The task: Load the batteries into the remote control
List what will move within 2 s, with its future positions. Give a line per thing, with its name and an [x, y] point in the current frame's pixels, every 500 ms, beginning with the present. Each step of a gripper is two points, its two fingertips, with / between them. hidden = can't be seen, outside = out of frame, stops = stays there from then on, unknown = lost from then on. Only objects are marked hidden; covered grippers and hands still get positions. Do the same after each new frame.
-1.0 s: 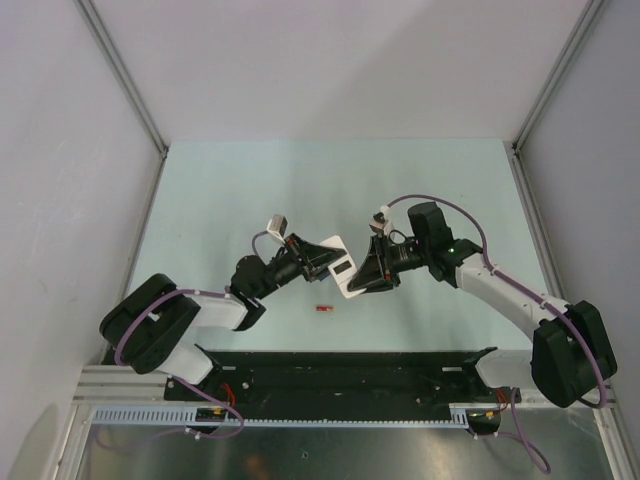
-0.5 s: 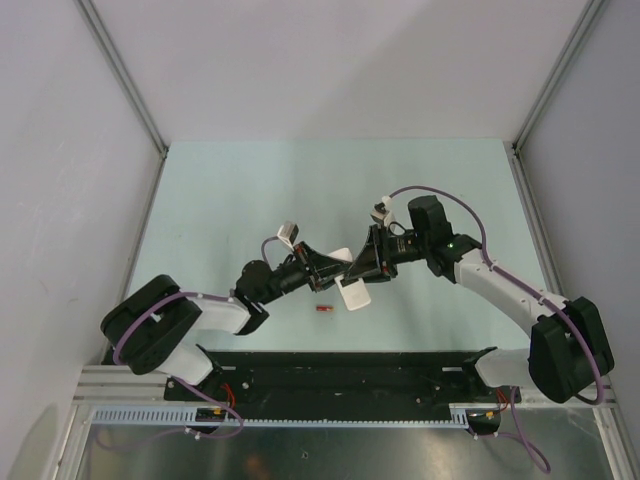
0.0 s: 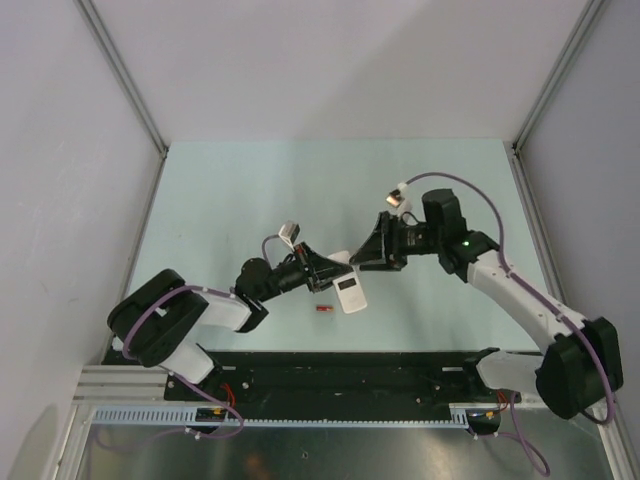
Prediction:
white remote control with red face: [347, 282] [330, 236] [278, 263] [279, 252] [285, 251]
robot's left gripper: [352, 269]/[352, 267] [330, 227]/[334, 225] [273, 250]/[278, 251] [276, 242]/[280, 243] [279, 232]/[297, 233]
robot's right gripper: [350, 261]/[359, 266] [373, 259]/[391, 259] [383, 261]/[403, 259] [387, 262]/[407, 260] [394, 261]/[415, 259]

